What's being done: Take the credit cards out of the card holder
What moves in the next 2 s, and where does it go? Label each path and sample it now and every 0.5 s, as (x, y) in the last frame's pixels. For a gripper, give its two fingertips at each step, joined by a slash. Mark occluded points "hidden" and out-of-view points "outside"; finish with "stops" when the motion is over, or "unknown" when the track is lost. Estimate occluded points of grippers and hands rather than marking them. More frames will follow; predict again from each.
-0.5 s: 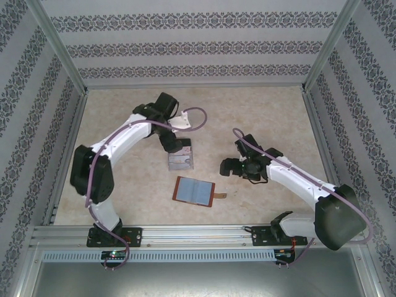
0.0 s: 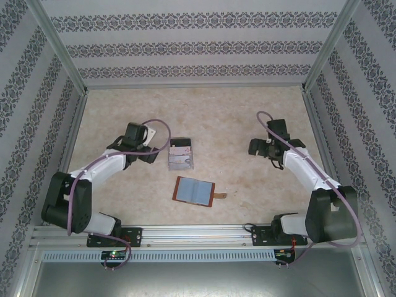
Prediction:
robot's left gripper: (134, 140)/(153, 151) (117, 145)/(138, 147) (118, 141)/(139, 142) (120, 138)/(140, 140) (122, 138)/(143, 140)
robot's right gripper: (254, 149)/(275, 153) (258, 141)/(279, 142) (256, 136)/(277, 137) (257, 133)/(278, 134) (257, 133)/(278, 134)

